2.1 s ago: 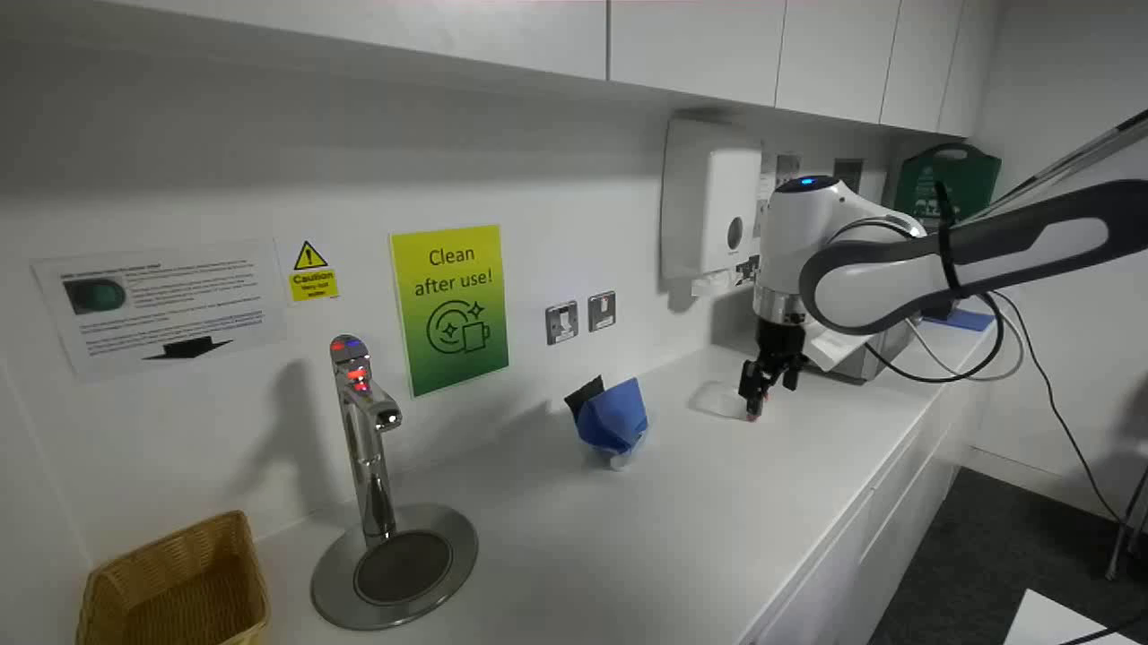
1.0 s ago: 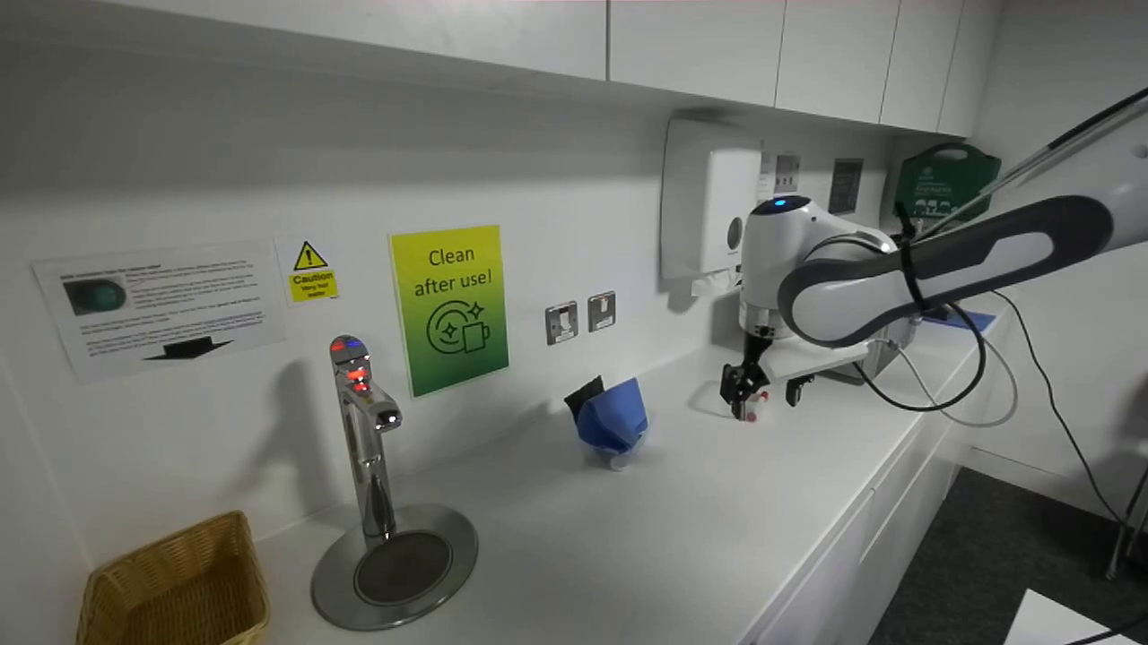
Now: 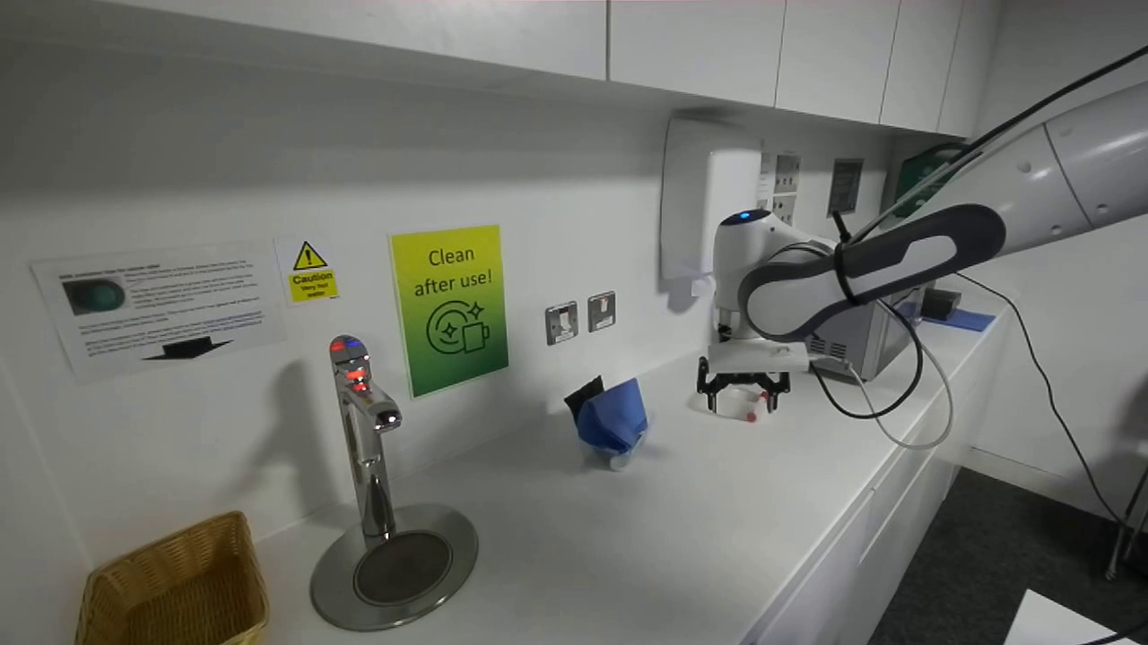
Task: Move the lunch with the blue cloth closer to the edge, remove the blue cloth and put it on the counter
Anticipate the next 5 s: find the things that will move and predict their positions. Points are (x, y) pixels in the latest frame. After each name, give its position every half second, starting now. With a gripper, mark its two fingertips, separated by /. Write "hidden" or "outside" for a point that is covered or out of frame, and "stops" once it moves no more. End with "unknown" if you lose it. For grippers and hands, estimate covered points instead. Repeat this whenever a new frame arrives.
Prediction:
gripper: (767, 409)/(715, 410) (762, 421)/(711, 415) (706, 428)/(666, 410) (655, 435)/(617, 417) (642, 436)/(603, 417) (653, 442)/(613, 426) (663, 448)/(622, 435) (667, 458)/(630, 446) (655, 459)/(642, 455) (647, 456)/(646, 455) (646, 460)/(645, 460)

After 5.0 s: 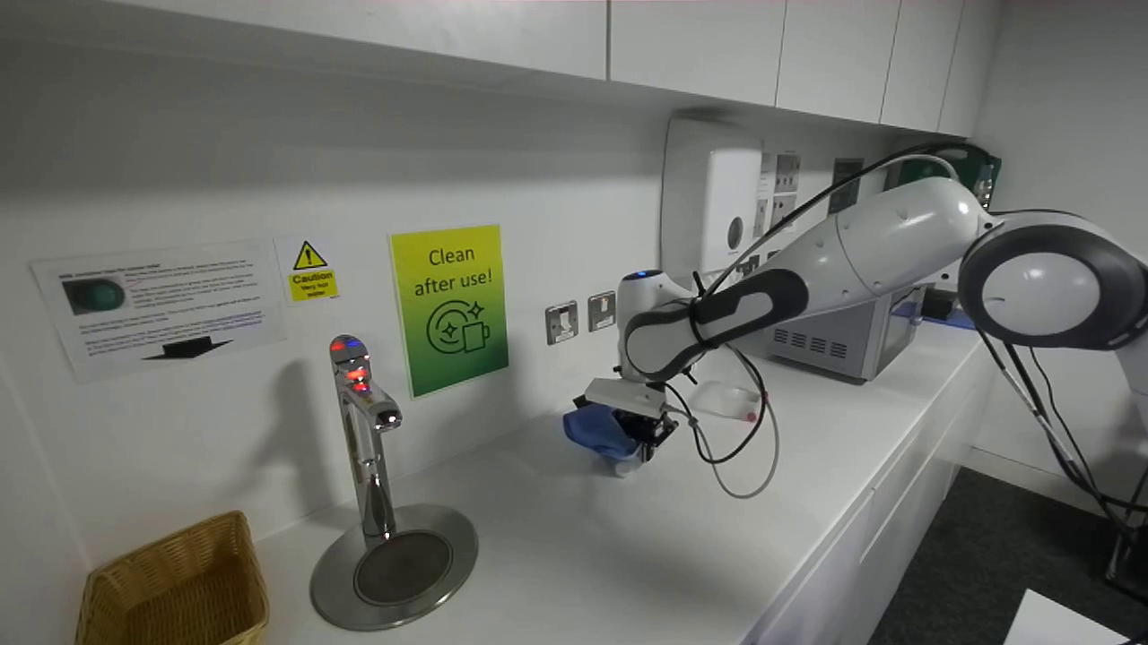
blue cloth: (605, 432) (608, 448) (611, 465) (643, 480) (692, 487) (718, 485) (713, 466) stops
clear lunchbox with blue and white parts: (621, 448) (626, 464) (632, 481) (665, 497) (714, 502) (739, 500) (731, 484) stops
dark green scouring pad: (597, 412) (601, 424) (606, 439) (636, 453) (682, 455) (705, 450) (697, 440) stops
gripper: (646, 460)/(645, 460) (652, 476)/(651, 475) (655, 498)/(653, 498) (689, 515)/(688, 515) (749, 520)/(746, 520) (798, 532)/(763, 524) (803, 505)/(749, 490) (796, 451)/(745, 429) (781, 445)/(729, 421) (790, 448)/(733, 429) (788, 451)/(733, 431)

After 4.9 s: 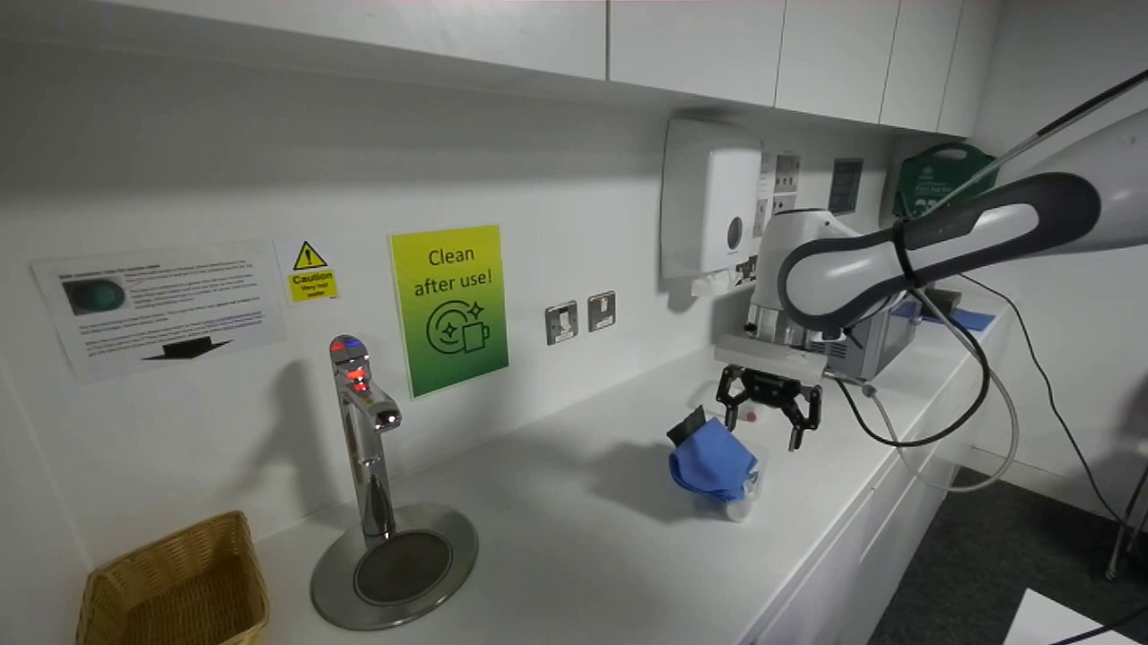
gripper: (789, 449)/(733, 430) (788, 445)/(735, 424) (775, 425)/(720, 407) (762, 427)/(706, 413) (762, 427)/(706, 414) (756, 436)/(700, 425) (743, 434)/(688, 428) (736, 429)/(682, 424) (725, 429)/(670, 425) (717, 432)/(663, 430) (719, 433)/(664, 435)

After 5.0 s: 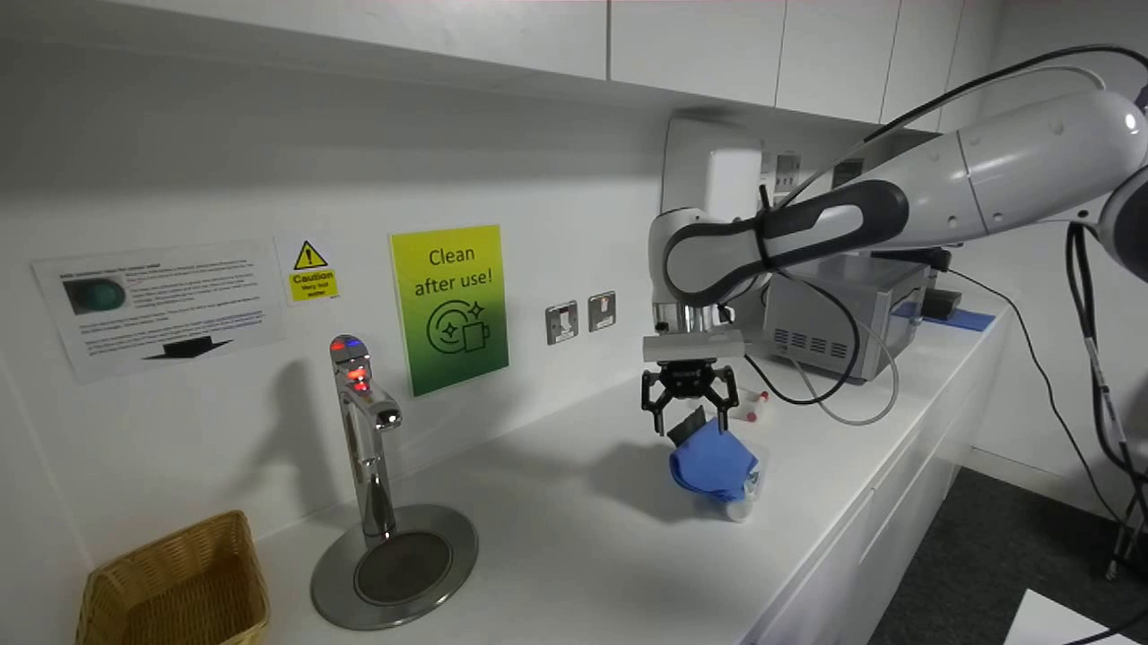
blue cloth: (714, 460) (714, 460) (714, 461) (714, 462) (717, 462) (724, 462) (726, 459) (724, 447) (713, 431) (703, 430) (684, 435)
dark green scouring pad: (696, 439) (696, 439) (695, 440) (695, 442) (697, 443) (701, 443) hidden hidden (678, 426) (664, 445) (660, 453)
gripper: (719, 433)/(664, 435) (727, 444)/(672, 449) (728, 448)/(673, 454) (729, 455)/(674, 461) (729, 455)/(678, 461) (716, 462)/(696, 464) (707, 462)/(705, 462) (703, 444)/(702, 444) (699, 424)/(697, 424) (694, 421)/(692, 421) (691, 414)/(689, 414)

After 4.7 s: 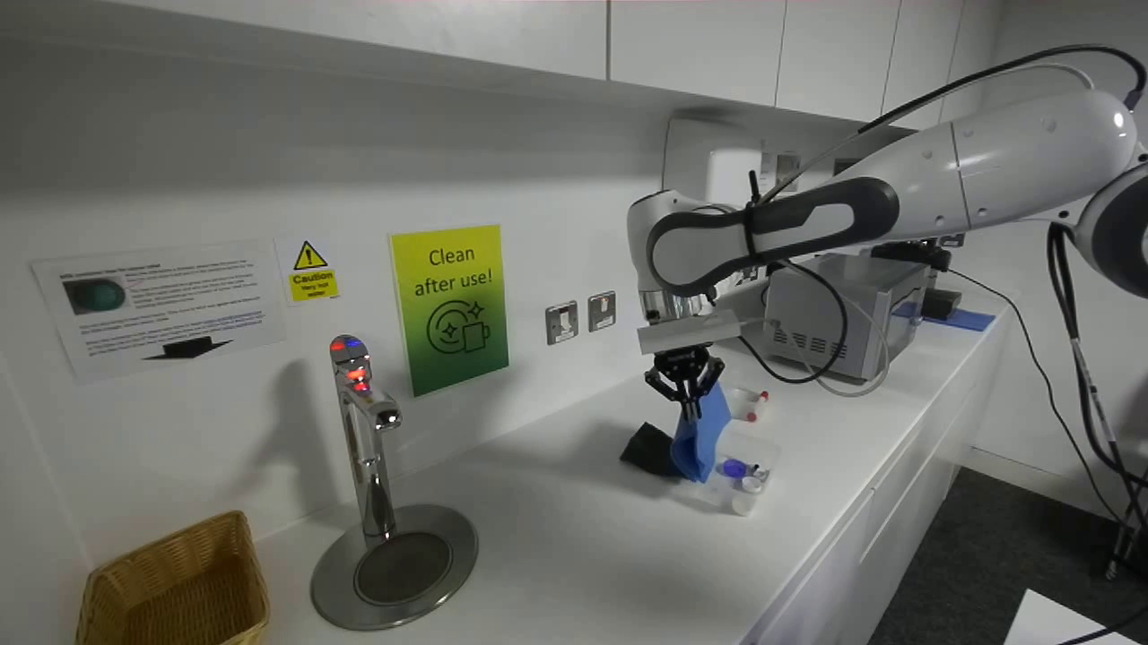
blue cloth: (700, 432) (677, 437) (654, 442) (649, 466) (648, 460) (624, 462) (609, 472) (598, 486) stops
gripper: (694, 421)/(692, 422) (685, 405)/(684, 405) (664, 411)/(663, 411) (660, 441)/(659, 442) (661, 428)/(661, 429) (644, 434)/(644, 435) (627, 443)/(624, 456) (617, 435)/(602, 472) (619, 414)/(584, 443) (647, 408)/(601, 428) (651, 419)/(599, 430)

